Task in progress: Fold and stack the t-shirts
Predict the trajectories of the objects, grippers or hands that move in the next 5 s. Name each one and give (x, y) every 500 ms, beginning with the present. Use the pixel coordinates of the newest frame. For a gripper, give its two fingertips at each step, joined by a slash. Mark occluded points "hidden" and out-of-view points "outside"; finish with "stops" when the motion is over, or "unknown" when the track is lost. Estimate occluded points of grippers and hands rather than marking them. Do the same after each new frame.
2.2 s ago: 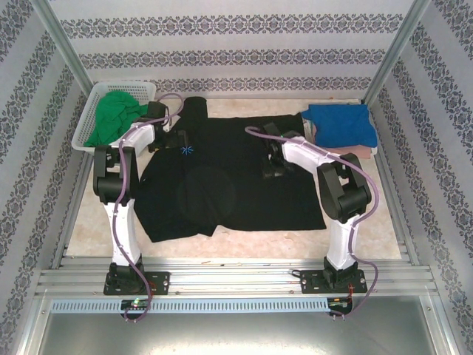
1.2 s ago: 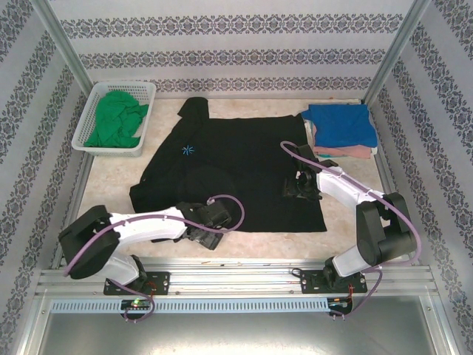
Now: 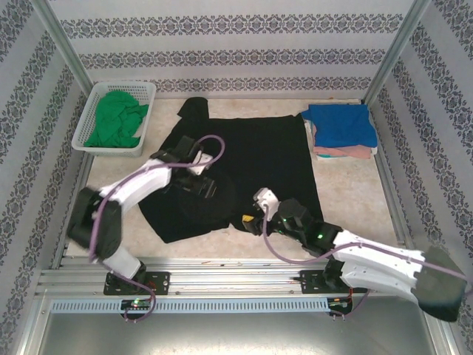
black t-shirt: (228, 174) (228, 174) (230, 172) (234, 170) (236, 169) (239, 166) (231, 172) (227, 175) (224, 175) (221, 176) (216, 177)
robot's left gripper: (195, 184)/(210, 191) (152, 182)/(174, 181) (150, 180)/(171, 178) (145, 179)/(166, 176) (182, 204)/(199, 203) (192, 189)/(192, 189) (195, 230)/(195, 230) (183, 225)/(205, 231) (173, 178)/(192, 175) (162, 165)/(178, 161) (166, 179)/(184, 176)
robot's right gripper: (245, 216)/(258, 202) (196, 231)/(201, 213) (200, 222)/(200, 222) (198, 168)/(206, 162) (237, 181)/(249, 175) (286, 189)/(301, 188) (291, 192)/(306, 192) (281, 196)/(295, 196) (286, 202)/(300, 204) (293, 207)/(300, 209) (283, 183)/(293, 186)

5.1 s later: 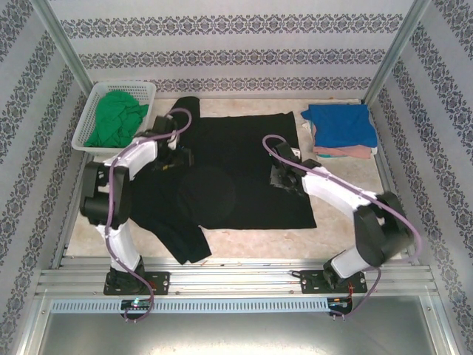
robot's left gripper: (169, 165)/(188, 163) (174, 133)/(188, 134) (176, 134)/(176, 134) (176, 131)/(187, 134) (179, 133)/(179, 133) (160, 126)/(160, 126) (146, 108)/(157, 110) (180, 149)/(190, 151) (151, 149)/(160, 150) (141, 138)/(149, 140) (170, 156)/(178, 157)
robot's right gripper: (277, 178)/(286, 180) (276, 193)/(285, 195) (286, 202)/(295, 205) (288, 188)/(299, 191) (269, 188)/(278, 190) (285, 200)/(292, 202) (286, 192)/(296, 194) (266, 177)/(276, 177) (278, 188)/(288, 190) (277, 189)/(288, 190) (274, 192)/(285, 192)

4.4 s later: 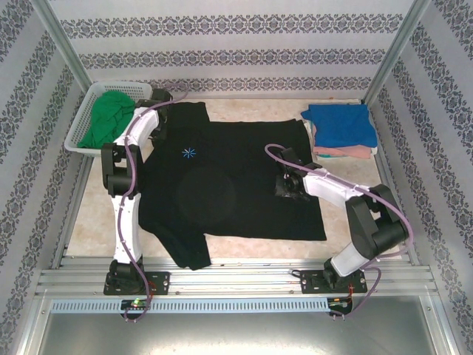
robot's left gripper: (143, 137)/(150, 138) (165, 151)/(174, 152) (159, 146)/(165, 146) (145, 146)/(151, 146) (150, 158)/(162, 159) (171, 228)/(183, 228) (164, 252)/(175, 251) (171, 256)/(184, 255) (175, 256)/(187, 255) (183, 239)/(183, 239) (174, 193)/(182, 192)
robot's right gripper: (280, 190)/(291, 192) (274, 190)/(285, 191) (275, 194)/(286, 194) (284, 203)/(294, 204) (282, 206)/(300, 207) (300, 221)/(327, 230) (304, 217)/(330, 229) (299, 219)/(323, 232) (299, 220)/(323, 232) (300, 220)/(325, 232) (303, 217)/(327, 229)

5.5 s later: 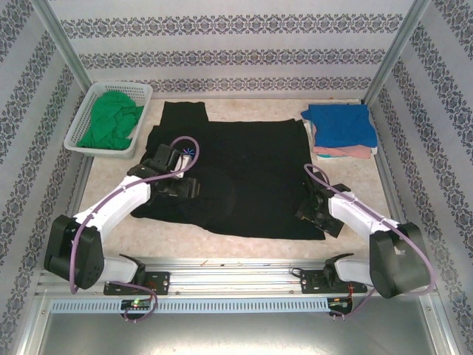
black t-shirt: (225, 175) (225, 175) (225, 175) (225, 175) (224, 174) (223, 173) (222, 165) (222, 162) (222, 161) stops
robot's left gripper: (181, 188)/(194, 189) (197, 198)/(207, 207) (205, 205)/(208, 208) (203, 195)/(203, 195) (191, 183)/(191, 183) (171, 174)/(171, 174) (159, 165)/(159, 165) (162, 148)/(162, 148) (160, 140)/(160, 140) (163, 131)/(163, 131) (166, 131)/(166, 131)
robot's right gripper: (306, 217)/(329, 230) (308, 216)/(327, 230) (306, 217)/(328, 233) (304, 222)/(325, 238) (309, 223)/(320, 233) (317, 217)/(318, 217) (312, 181)/(312, 182) (302, 169)/(303, 169) (311, 176)/(311, 176) (314, 174)/(315, 175) (311, 169)/(312, 169)

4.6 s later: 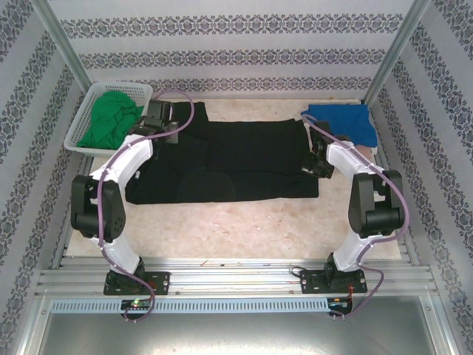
black t-shirt: (222, 158) (222, 158) (222, 158) (222, 158) (223, 159) (223, 159) (226, 164) (229, 169) stops
robot's left gripper: (165, 130)/(165, 130) (165, 129)/(165, 129) (166, 126)/(166, 126) (166, 126)/(167, 126) (156, 127)/(177, 128) (153, 169)/(178, 170) (139, 191)/(165, 192) (137, 201)/(160, 199) (177, 176)/(194, 172) (156, 210)/(176, 203) (147, 211)/(169, 201)
robot's right gripper: (313, 173)/(313, 174) (311, 167)/(312, 168) (300, 165)/(314, 169) (286, 189)/(298, 192) (291, 194)/(303, 197) (274, 178)/(289, 181) (276, 192)/(292, 196) (283, 206)/(301, 212) (262, 185)/(281, 188) (282, 202)/(307, 210) (289, 208)/(313, 218)

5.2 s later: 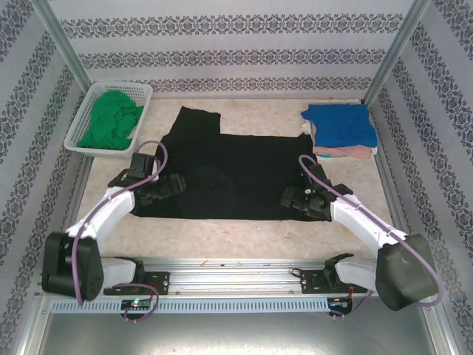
black t-shirt: (228, 172) (228, 173) (227, 178) (226, 184) (227, 191) stops
robot's left gripper: (157, 195)/(180, 186) (149, 213)/(173, 204) (155, 194)/(179, 186) (159, 210)/(182, 201) (147, 223)/(172, 213) (164, 133)/(190, 129) (177, 129)/(193, 127) (170, 126)/(184, 123) (169, 125)/(180, 121) (174, 123)/(174, 123) (178, 109)/(178, 109)
robot's right gripper: (287, 201)/(310, 211) (283, 203)/(304, 213) (269, 186)/(292, 193) (268, 198)/(291, 205) (272, 212)/(296, 221) (277, 152)/(302, 157) (287, 150)/(305, 153) (287, 156)/(305, 159) (289, 157)/(307, 160) (296, 155)/(314, 160) (300, 152)/(317, 156)

